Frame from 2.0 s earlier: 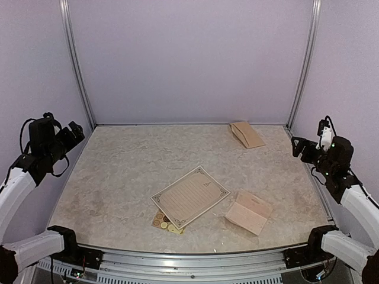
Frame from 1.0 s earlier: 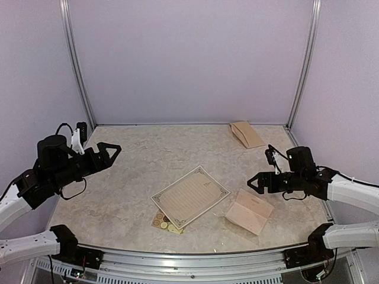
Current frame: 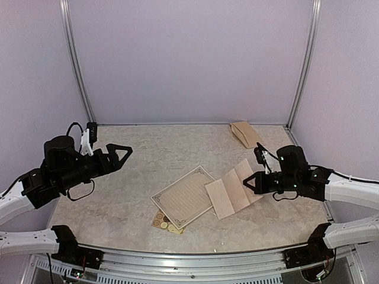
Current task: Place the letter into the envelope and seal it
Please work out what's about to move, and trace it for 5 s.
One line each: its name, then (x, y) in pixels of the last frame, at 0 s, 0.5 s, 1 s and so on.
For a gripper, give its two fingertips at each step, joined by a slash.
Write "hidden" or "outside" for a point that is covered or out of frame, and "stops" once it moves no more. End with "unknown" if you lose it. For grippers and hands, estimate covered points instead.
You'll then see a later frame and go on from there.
folded cream letter: (234, 191) (223, 162) (218, 154) (217, 159) (207, 159) (210, 158) (209, 155) (210, 156) (208, 160) (204, 165) (198, 168)
robot's left gripper: (116, 157)/(131, 150) (125, 147)/(137, 139) (165, 160)/(174, 165) (192, 169)/(203, 181) (196, 166)/(203, 180) (193, 161)/(199, 169) (191, 159)/(193, 160) (190, 160)/(190, 161) (186, 164)/(186, 164) (187, 166)/(187, 166) (188, 167)/(188, 167)
robot's right gripper: (243, 183)/(244, 183) (231, 147)/(231, 147) (222, 151)/(222, 151) (218, 152)/(218, 152) (213, 152)/(213, 152) (212, 152)/(212, 152) (214, 152)/(214, 152) (221, 153)/(221, 148) (237, 142)/(242, 141) (216, 169)/(213, 159) (206, 175)/(203, 171)

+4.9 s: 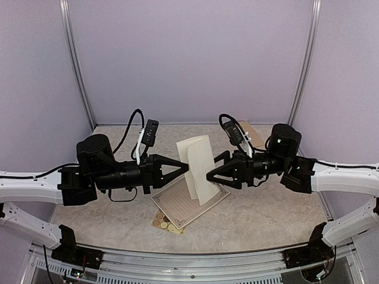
folded cream letter: (198, 169) (198, 166) (199, 165) (195, 165) (159, 136) (121, 131) (113, 134) (113, 135) (113, 135) (118, 135) (145, 158)
brown envelope: (248, 135) (248, 135) (248, 135) (248, 135) (248, 135) (248, 135) (248, 135) (248, 135) (257, 143) (253, 177) (239, 193)
robot's left gripper: (188, 167)/(188, 167) (188, 165)/(190, 170) (188, 165)/(191, 169) (190, 166)/(190, 166) (156, 136)/(156, 136) (114, 129)/(114, 129) (108, 133)/(108, 133) (107, 133)/(107, 133) (107, 134)/(107, 134) (109, 134)/(109, 134) (138, 157)/(138, 157)
robot's right gripper: (207, 177)/(203, 169) (204, 170)/(204, 170) (203, 170)/(203, 170) (204, 173)/(203, 171) (218, 145)/(236, 142) (233, 136)/(249, 133) (231, 133)/(242, 130) (238, 140)/(241, 138) (247, 139)/(247, 139) (239, 169)/(240, 169) (208, 189)/(227, 186)

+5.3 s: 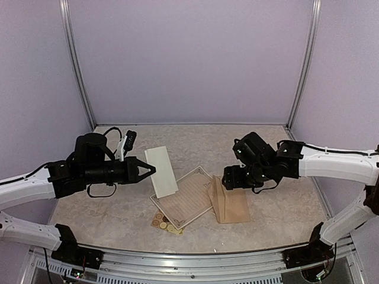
folded cream letter: (162, 172) (203, 180) (212, 189) (209, 195) (210, 198) (210, 199) (211, 200) (213, 200) (213, 199) (204, 198) (200, 198)
brown envelope: (230, 200) (230, 200) (230, 200) (230, 200) (227, 199) (225, 200) (223, 200) (219, 201) (215, 200) (205, 199) (202, 199)
lined sheet with ornate border: (189, 197) (189, 197) (189, 197) (189, 197) (188, 198) (186, 199) (184, 200) (180, 201) (178, 199) (170, 198) (168, 197)
sheet of round seal stickers: (171, 219) (171, 219) (171, 219) (171, 219) (169, 220) (167, 221) (166, 222) (164, 223) (162, 222) (159, 222) (158, 222)
robot's left gripper: (155, 169)/(155, 169) (198, 179)/(198, 178) (207, 185)/(207, 185) (203, 192)/(203, 192) (203, 196)/(203, 196) (204, 198)/(204, 197) (204, 199)/(204, 199) (206, 199)/(206, 199) (205, 198)/(209, 197) (196, 196)/(211, 194) (187, 192)/(206, 191)
robot's right gripper: (223, 181)/(242, 181) (243, 181)/(256, 184) (237, 186)/(249, 188) (236, 193)/(247, 196) (233, 193)/(244, 196) (229, 193)/(240, 195) (226, 194)/(236, 195) (222, 194)/(232, 196) (224, 195)/(235, 196) (228, 194)/(240, 196) (224, 197)/(233, 199)

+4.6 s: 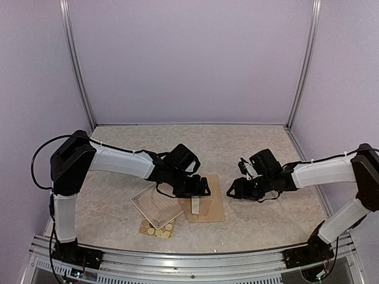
brown envelope: (203, 199) (201, 199) (200, 199) (200, 199) (200, 199) (206, 198) (216, 198) (219, 200) stops
lined sheet with ornate border: (169, 198) (167, 197) (166, 196) (166, 196) (166, 196) (171, 196) (180, 196) (183, 196) stops
robot's left gripper: (193, 195)/(210, 194) (187, 192)/(204, 191) (187, 196)/(197, 196) (189, 197)/(195, 197) (192, 198)/(196, 198) (197, 198)/(201, 197) (214, 198)/(217, 197) (198, 180)/(213, 180) (164, 189)/(178, 187) (160, 194)/(173, 191) (161, 190)/(172, 186)
robot's right gripper: (227, 194)/(238, 195) (222, 197)/(230, 198) (216, 199)/(224, 200) (213, 199)/(220, 200) (212, 198)/(218, 200) (212, 198)/(219, 199) (227, 195)/(234, 197) (227, 180)/(238, 181) (209, 167)/(220, 166) (201, 161)/(210, 160) (200, 162)/(208, 163)

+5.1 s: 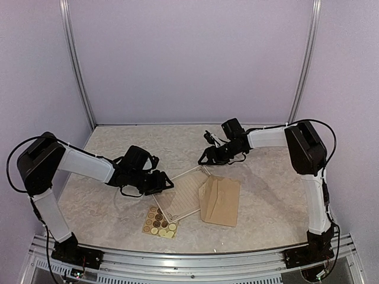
brown envelope: (220, 201) (220, 201) (221, 201) (234, 198) (236, 199) stops
lined sheet with ornate border: (185, 193) (185, 193) (185, 193) (189, 172) (190, 159) (190, 147) (191, 142) (191, 145) (192, 147) (190, 149) (192, 152)
robot's left gripper: (162, 190)/(173, 186) (162, 189)/(173, 185) (162, 188)/(173, 184) (147, 172)/(162, 166) (141, 160)/(153, 154) (147, 154)/(155, 149) (153, 152)/(159, 150) (154, 157)/(157, 155) (153, 158)/(154, 157) (151, 160)/(151, 160) (157, 163)/(157, 163)
robot's right gripper: (200, 163)/(208, 163) (199, 166)/(205, 166) (201, 168)/(201, 168) (201, 141)/(201, 141) (200, 118)/(200, 118) (209, 111)/(209, 111) (215, 108)/(214, 108) (216, 110)/(216, 110) (216, 111)/(216, 111) (218, 112)/(218, 113) (218, 116)/(218, 116)

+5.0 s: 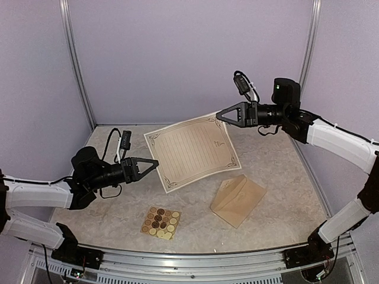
brown envelope: (238, 201) (238, 201) (238, 201) (243, 201) (243, 201) (244, 201) stops
lined sheet with ornate border: (192, 152) (193, 151) (191, 178) (194, 192) (191, 190) (190, 190) (189, 190) (188, 190) (185, 190) (183, 190) (181, 189)
robot's left gripper: (157, 163)/(157, 163) (170, 161)/(170, 161) (174, 175)/(175, 175) (172, 191)/(172, 191) (162, 198)/(163, 198) stops
robot's right gripper: (218, 116)/(218, 116) (204, 122)/(204, 122) (184, 159)/(184, 160) (178, 173)/(182, 175) (198, 154)/(211, 156) (216, 171)/(229, 175) (214, 181)/(226, 185) (210, 179)/(219, 183) (197, 180)/(206, 183) (195, 178)/(208, 177) (203, 175)/(209, 174)

